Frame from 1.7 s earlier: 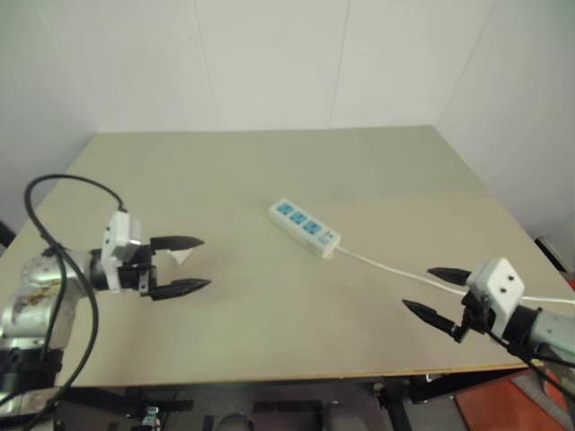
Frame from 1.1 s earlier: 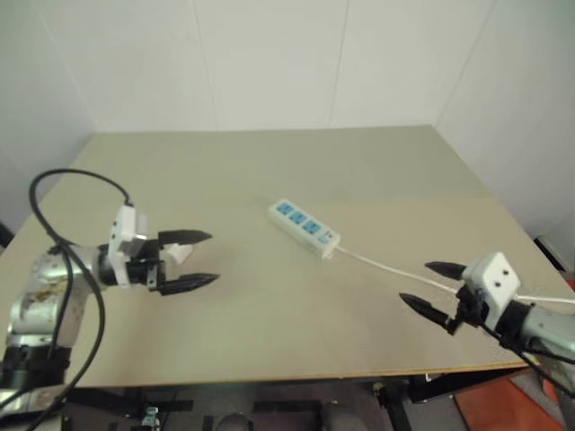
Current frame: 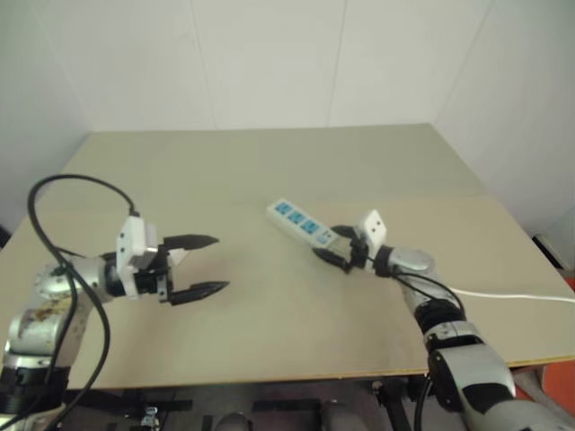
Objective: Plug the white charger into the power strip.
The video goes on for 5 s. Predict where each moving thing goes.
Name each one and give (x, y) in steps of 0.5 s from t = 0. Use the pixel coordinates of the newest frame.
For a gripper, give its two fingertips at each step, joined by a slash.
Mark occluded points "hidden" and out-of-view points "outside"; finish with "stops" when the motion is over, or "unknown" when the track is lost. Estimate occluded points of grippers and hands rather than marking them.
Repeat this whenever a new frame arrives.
white power strip with blue sockets: (304, 228) (300, 227) (298, 226) (298, 226) (298, 279) (287, 291) (273, 290) (268, 288) stops
white charger: (179, 251) (175, 252) (172, 252) (172, 252) (172, 252) (172, 252) (171, 252) (169, 253) (168, 254) (166, 256) (171, 251)
left gripper: (220, 240)/(230, 283) (226, 238)/(236, 281) (231, 237)/(241, 279) (232, 238)/(242, 280) (228, 215)/(242, 254) (198, 212)/(213, 241) (162, 215)/(178, 233) (157, 229)/(185, 242) (151, 240)/(190, 252) (154, 245)/(185, 255) (164, 243)/(187, 251)
right gripper: (330, 228)/(312, 249) (328, 228)/(309, 246) (327, 228)/(307, 245) (327, 230)/(309, 244) (335, 272)/(322, 302) (326, 281)/(315, 314) (313, 279)/(303, 312) (307, 278)/(297, 310) (305, 277)/(295, 309) stops

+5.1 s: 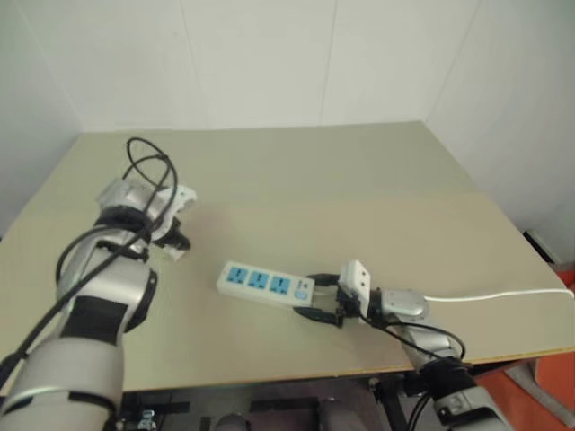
white power strip with blue sockets: (265, 286) (264, 294) (263, 298) (259, 298) (257, 299) (255, 299) (255, 299) (253, 299) (250, 299) (244, 300) (239, 300)
white charger: (174, 248) (227, 219) (252, 226) (268, 254) (275, 272) (278, 283) (276, 283) (275, 286) (270, 288) (263, 288) (254, 289)
left gripper: (168, 241)/(189, 248) (229, 206)/(239, 216) (253, 212)/(263, 222) (270, 239)/(277, 253) (278, 257)/(284, 273) (280, 269)/(287, 285) (278, 269)/(285, 285) (277, 272)/(284, 288) (273, 273)/(279, 290) (266, 275)/(271, 291) (257, 276)/(263, 292)
right gripper: (304, 277)/(293, 308) (303, 281)/(295, 315) (298, 278)/(296, 312) (294, 277)/(294, 312) (293, 278)/(291, 313) (292, 278)/(289, 313) (291, 278)/(288, 313) (290, 279)/(287, 313) (287, 279)/(284, 314) (282, 280)/(279, 314) (276, 280)/(273, 314)

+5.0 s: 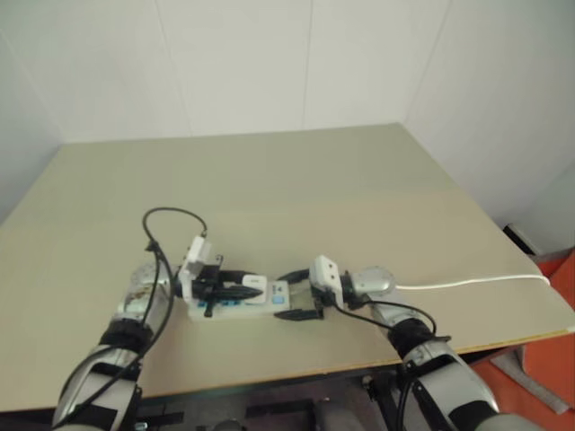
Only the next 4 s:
white power strip with blue sockets: (239, 300) (239, 300) (239, 300) (239, 300) (241, 301) (243, 300) (252, 298) (259, 297) (259, 297)
white charger: (254, 289) (253, 290) (252, 292) (252, 293) (254, 294) (256, 295) (266, 293) (273, 291) (273, 291)
left gripper: (257, 276)/(263, 292) (255, 277)/(262, 294) (254, 279)/(261, 297) (255, 280)/(261, 299) (251, 282)/(254, 303) (244, 281)/(243, 313) (223, 262)/(224, 299) (202, 250)/(205, 287) (196, 253)/(199, 293)
right gripper: (276, 280)/(273, 314) (276, 280)/(273, 314) (276, 280)/(273, 314) (276, 280)/(273, 314) (278, 280)/(274, 315) (280, 280)/(277, 315) (293, 280)/(291, 316) (335, 268)/(336, 308) (380, 256)/(383, 299)

